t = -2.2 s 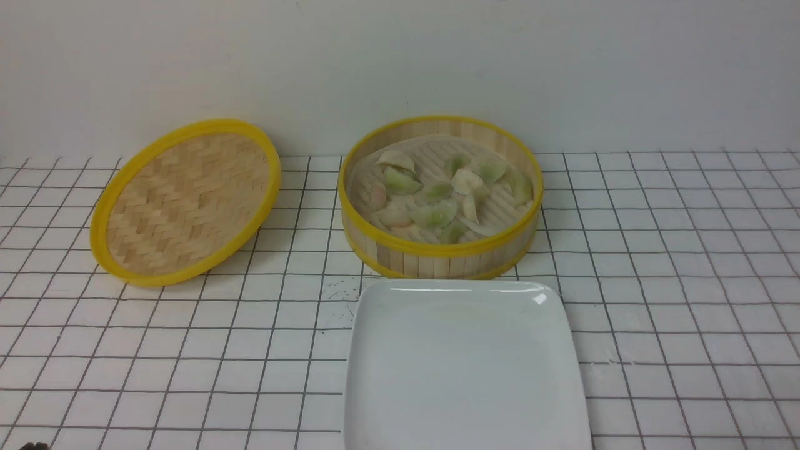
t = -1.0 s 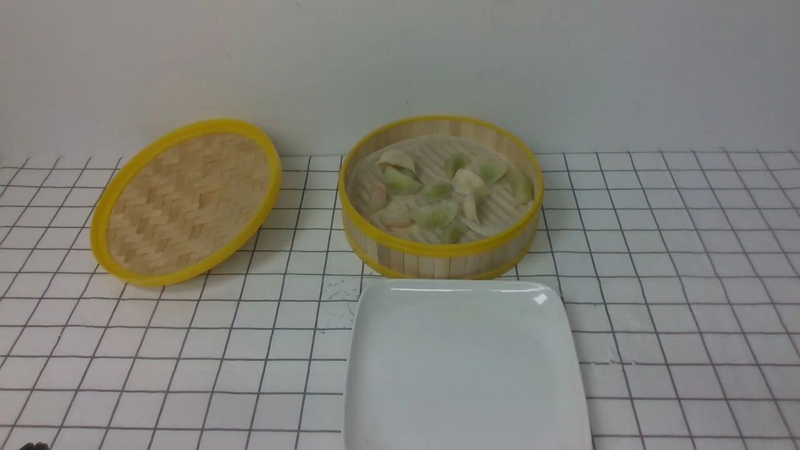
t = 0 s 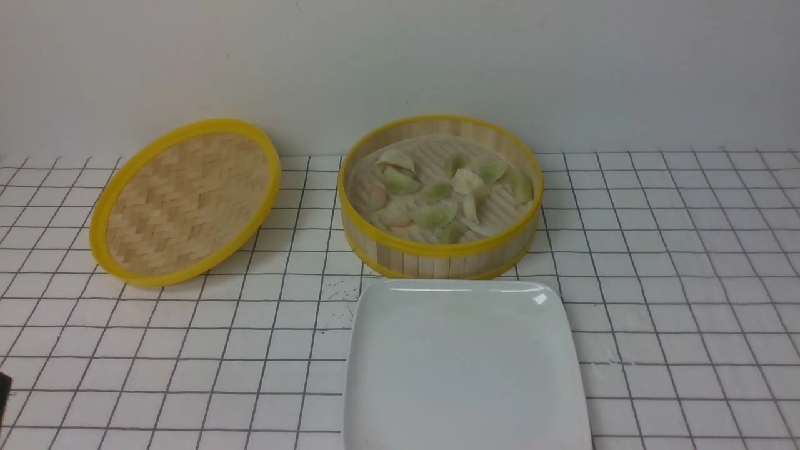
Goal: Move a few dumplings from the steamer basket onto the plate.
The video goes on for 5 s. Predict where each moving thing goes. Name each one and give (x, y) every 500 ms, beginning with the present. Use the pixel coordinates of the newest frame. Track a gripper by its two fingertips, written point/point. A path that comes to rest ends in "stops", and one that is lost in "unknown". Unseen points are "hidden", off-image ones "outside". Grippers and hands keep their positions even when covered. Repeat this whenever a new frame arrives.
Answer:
white dumpling: (471, 206) (471, 206) (471, 206) (474, 203) (497, 166) (524, 279) (508, 417) (495, 437) stops
robot's left gripper: outside (17, 303)/(17, 303) (115, 347)/(115, 347) (100, 352)/(100, 352) (103, 344)/(103, 344) (261, 196)/(261, 196) (399, 175)/(401, 176) (376, 209)/(398, 227) (382, 202)/(404, 223) (390, 213)/(400, 222) (394, 147)/(406, 155)
robot's right gripper: outside (617, 63)/(618, 63) (491, 185)/(510, 183) (465, 205)/(494, 201) (484, 160)/(497, 158) (538, 279)/(552, 275) (483, 411)/(514, 395) (492, 419)/(534, 393) (495, 417)/(537, 390) stops

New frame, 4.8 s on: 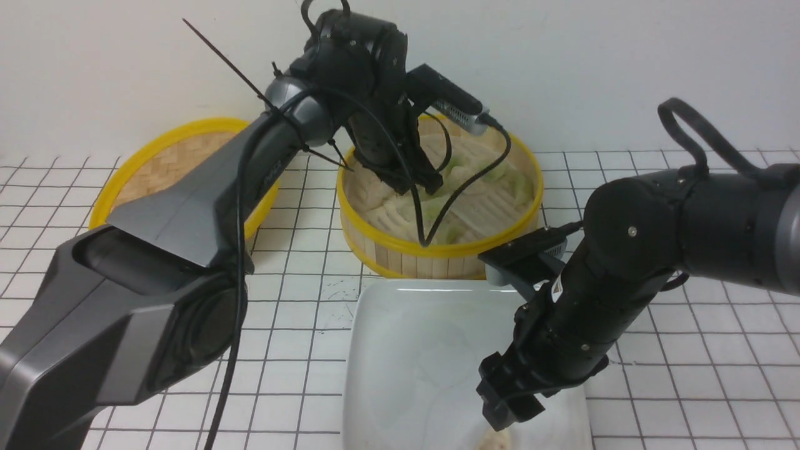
pink dumpling: hidden hidden (422, 353) (432, 413) stops
robot's left gripper: (393, 178)/(403, 187) (392, 169)/(406, 175) (427, 336)/(443, 349) (429, 292)/(448, 305) (353, 255)/(353, 255) (284, 325)/(284, 325) (274, 318)/(274, 318) (46, 402)/(46, 402) outside stops
robot's right gripper: (497, 415)/(539, 388) (543, 387)/(585, 356) (787, 290)/outside outside outside outside outside outside outside outside outside

